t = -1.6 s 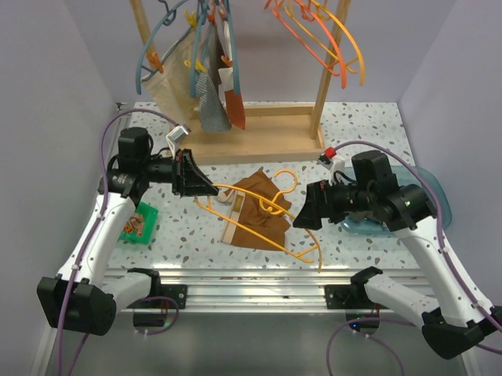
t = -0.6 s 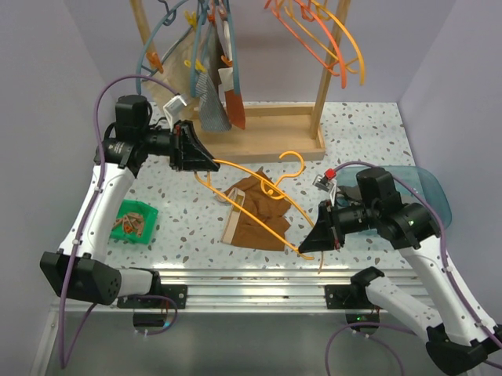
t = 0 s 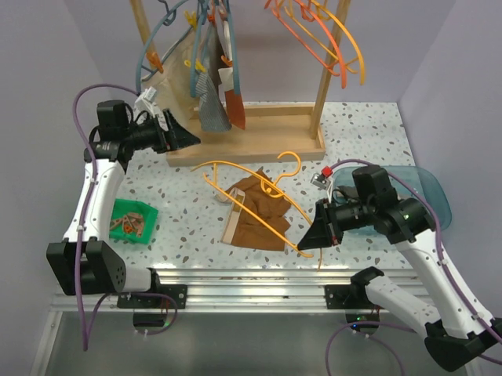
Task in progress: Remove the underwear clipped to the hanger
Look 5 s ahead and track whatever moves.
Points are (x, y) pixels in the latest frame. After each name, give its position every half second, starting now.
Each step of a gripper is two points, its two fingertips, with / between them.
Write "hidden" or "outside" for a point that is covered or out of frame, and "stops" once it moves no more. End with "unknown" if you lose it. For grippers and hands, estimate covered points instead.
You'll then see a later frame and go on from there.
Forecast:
yellow plastic hanger: (261, 201) (269, 132) (278, 63) (283, 70) (290, 116) (296, 183) (271, 210) (255, 223) (249, 226) (243, 228) (241, 223)
robot's left gripper: (186, 143)/(199, 140) (157, 160)/(176, 148) (163, 170)/(181, 159) (167, 177)/(184, 166) (174, 175)/(190, 167) (182, 178)/(197, 172) (204, 176)/(217, 179) (236, 187)/(240, 201) (237, 216)/(233, 226) (234, 221)/(234, 221) (231, 216)/(231, 217)
robot's right gripper: (299, 245)/(300, 244) (333, 194)/(336, 193) (293, 102)/(296, 102) (278, 90)/(281, 89) (304, 160)/(307, 160) (314, 216)/(317, 215) (297, 240)/(300, 239) (292, 256)/(293, 255) (293, 259)/(294, 257) (288, 263)/(291, 255) (285, 265)/(287, 264)

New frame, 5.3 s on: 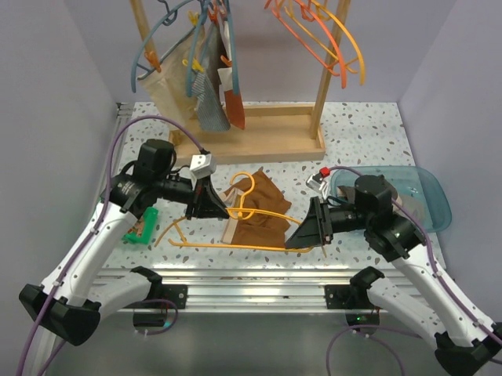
yellow plastic hanger: (239, 221) (239, 220) (256, 192) (280, 127) (295, 69) (290, 48) (288, 28) (293, 31) (299, 34) (300, 33) (302, 31)
brown underwear: (256, 212) (256, 212) (256, 212) (256, 212) (256, 212) (256, 212) (256, 212) (256, 212) (256, 212) (261, 208) (310, 196)
robot's left gripper: (230, 213)/(230, 214) (229, 211)/(229, 212) (184, 163)/(210, 173) (144, 137)/(177, 134) (157, 154)/(186, 150) (157, 156)/(187, 151) (157, 155)/(186, 151) (158, 156)/(188, 151) (163, 162)/(191, 156) (157, 166)/(186, 161) (157, 167)/(186, 162)
robot's right gripper: (285, 245)/(287, 246) (290, 246)/(290, 247) (290, 229)/(291, 229) (311, 175)/(314, 174) (300, 90)/(303, 89) (296, 65)/(299, 65) (286, 77)/(300, 77) (297, 170)/(324, 164) (255, 222)/(279, 211) (257, 213)/(258, 213) (332, 165)/(333, 165)

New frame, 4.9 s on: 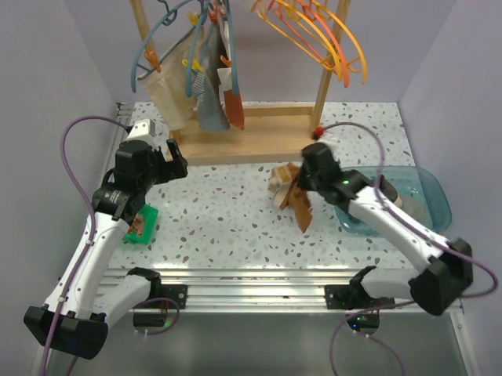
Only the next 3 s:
brown underwear: (293, 193) (382, 211) (385, 214) stops
robot's left gripper: (156, 167)/(185, 161) (160, 167)/(188, 162) (160, 167)/(189, 163) (159, 167)/(188, 162) (161, 165)/(190, 160) (165, 163)/(193, 159) (170, 158)/(197, 154)
robot's right gripper: (300, 178)/(301, 178) (393, 186)/(393, 187) (398, 194)/(398, 195) (373, 159)/(395, 179) (346, 159)/(370, 173) (302, 182)/(320, 190) (286, 175)/(295, 175)

